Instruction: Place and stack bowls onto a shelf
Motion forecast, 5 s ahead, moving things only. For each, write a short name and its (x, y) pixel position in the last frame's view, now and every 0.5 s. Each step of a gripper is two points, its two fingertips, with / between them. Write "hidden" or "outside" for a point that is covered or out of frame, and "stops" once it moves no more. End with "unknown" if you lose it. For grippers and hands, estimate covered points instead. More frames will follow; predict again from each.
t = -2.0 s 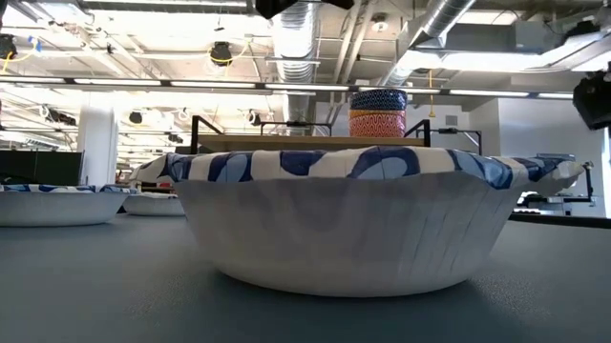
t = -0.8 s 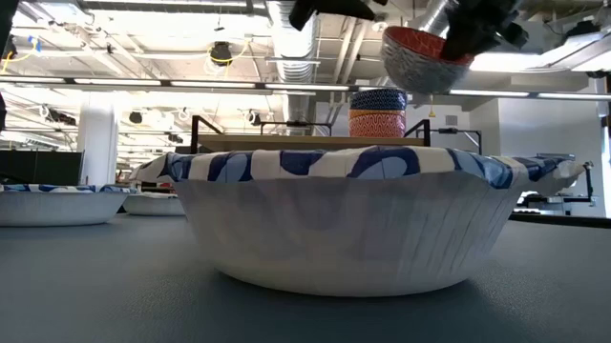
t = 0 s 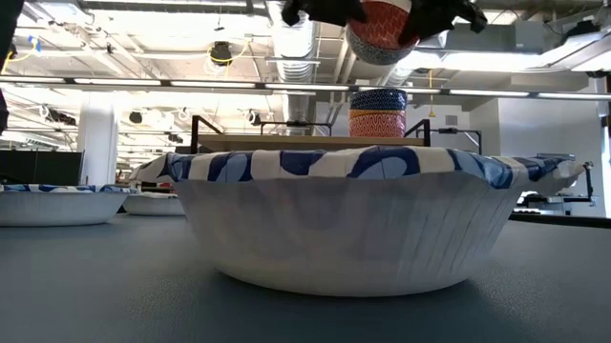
gray patterned bowl with red interior: (382, 32) (378, 27) (374, 21) (370, 15) (370, 47) (376, 80) (381, 91) (379, 92) stops
robot's left gripper: (354, 26)/(361, 23) (350, 27)/(354, 26) (346, 21)/(349, 21) (343, 8)/(357, 5) outside outside (327, 13)/(341, 10) (326, 15)/(340, 13) (322, 24)/(335, 23) (317, 32)/(329, 32) (312, 37)/(324, 38)
robot's right gripper: (400, 39)/(403, 41) (393, 30)/(400, 30) (391, 17)/(397, 17) (383, 15)/(385, 15) (381, 46)/(382, 45) (384, 82)/(386, 83) (390, 95)/(392, 96) (385, 93)/(388, 94) (378, 88)/(389, 94) (377, 81)/(384, 87) (385, 97)/(390, 101)

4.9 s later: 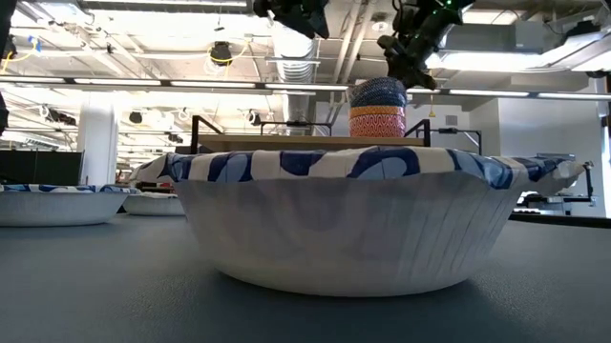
blue and white paper bowl: (353, 219) (353, 219) (353, 219) (353, 219) (353, 219) (353, 219) (353, 219) (353, 219) (353, 219) (353, 219) (356, 146)
robot's left gripper: (314, 36)/(326, 37) (310, 39)/(322, 41) (309, 41)/(321, 42) (310, 42)/(322, 43) (312, 42)/(323, 43) (315, 43)/(326, 43) (332, 37)/(346, 27) (299, 17)/(313, 0) (268, 62)/(270, 44) (232, 85)/(227, 60) (206, 97)/(197, 71)
robot's right gripper: (383, 95)/(387, 100) (389, 98)/(394, 102) (387, 92)/(393, 98) (388, 92)/(393, 98) (378, 84)/(386, 94) (383, 50)/(390, 62) (380, 25)/(384, 40) (368, 15)/(371, 33) (356, 75)/(364, 91) (358, 140)/(369, 160) (372, 215)/(383, 219)

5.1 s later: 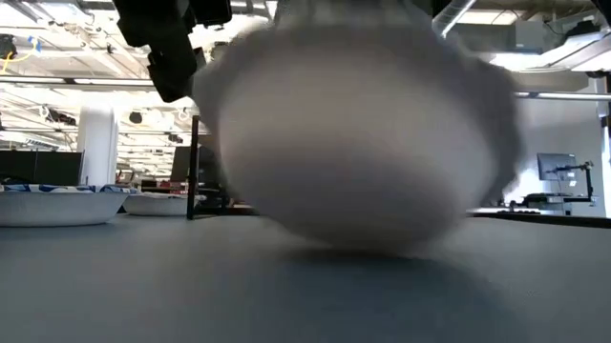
blue and white paper bowl: (357, 131) (341, 108) (324, 84) (316, 52) (277, 93) (269, 113) (269, 123) stops
robot's left gripper: (204, 96)/(195, 68) (265, 56)/(264, 28) (282, 67)/(285, 49) (289, 56)/(289, 56) (250, 86)/(250, 86) (242, 119)/(243, 118) (236, 118)/(247, 111) (227, 81)/(239, 73) (202, 48)/(212, 36) (150, 58)/(149, 32) (133, 58)/(126, 31)
robot's right gripper: (380, 224)/(390, 226) (372, 145)/(375, 146) (369, 62)/(371, 63) outside/(361, 6) outside outside outside outside outside (199, 50)/(217, 81) (56, 127)/(86, 178)

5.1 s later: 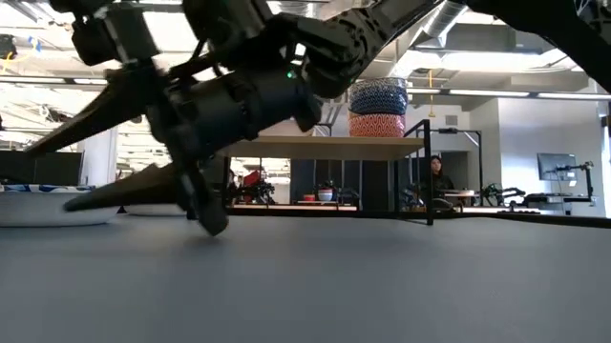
blue and white paper bowl: hidden hidden hidden hidden hidden hidden (0, 212) (14, 215) (27, 215) (30, 215) (43, 188)
robot's left gripper: (131, 59)/(123, 32) (128, 70)/(120, 46) (121, 73)/(113, 47) (111, 70)/(103, 41) (25, 54)/outside outside outside (50, 162)/(18, 142) (82, 113)/(62, 86) (116, 108)/(104, 85) (125, 99)/(117, 80)
robot's right gripper: (32, 149)/(69, 203) outside outside outside (1, 157)/(38, 194) outside outside (66, 158)/(95, 184) (90, 160)/(120, 180) (119, 187)/(142, 202) (141, 169)/(142, 170)

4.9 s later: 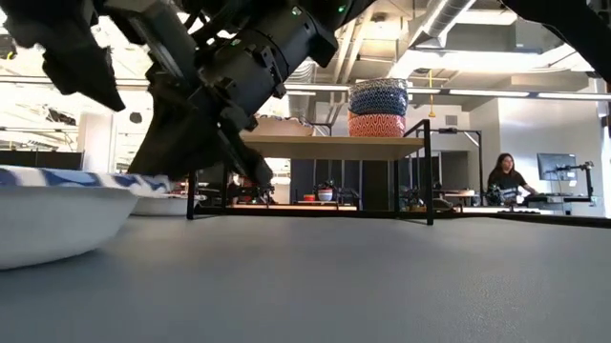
blue and white paper bowl: (32, 215) (118, 118) (252, 78) (258, 113) (260, 120) (260, 120) (268, 111) (277, 118) (280, 122) stops
robot's left gripper: (124, 106)/(115, 85) (150, 44)/(148, 27) (177, 21)/(183, 10) (170, 47)/(180, 38) (172, 60)/(181, 55) (206, 94)/(214, 94) (224, 118)/(235, 119) (236, 113)/(248, 111) (213, 88)/(223, 85) (112, 128)/(121, 122) (81, 180)/(92, 182)
robot's right gripper: (135, 186)/(136, 187) (201, 78)/(202, 79) (291, 67)/(292, 68) (300, 99)/(304, 102) (288, 72)/(296, 80) (290, 81)/(296, 84) (296, 87)/(299, 86) (299, 84)/(301, 83) (307, 59)/(309, 61) (292, 27)/(294, 31) (287, 19)/(289, 24)

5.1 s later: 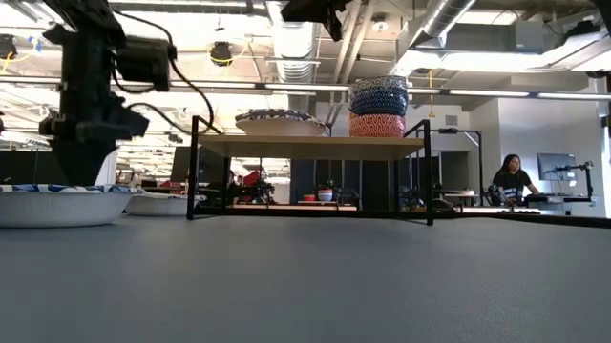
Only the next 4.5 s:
blue and white paper bowl: (55, 206) (58, 204) (118, 149) (175, 100) (215, 79) (238, 63) (261, 52) (274, 79) (272, 97) (271, 115)
robot's left gripper: (77, 187)/(87, 191) (63, 204)/(67, 206) (75, 179)/(75, 179) (176, 88)/(176, 88) (197, 69)/(197, 69) (199, 44)/(205, 37) (187, 41)/(198, 30) (185, 42)/(197, 32) (186, 42)/(197, 32) (155, 82)/(162, 82)
robot's right gripper: (284, 15)/(286, 20) (289, 13)/(291, 19) (295, 72)/(299, 80) (264, 43)/(277, 69) (271, 58)/(274, 65) (277, 39)/(277, 39) (303, 57)/(304, 59) (309, 69)/(312, 74) (298, 59)/(309, 75) (315, 1)/(322, 19)

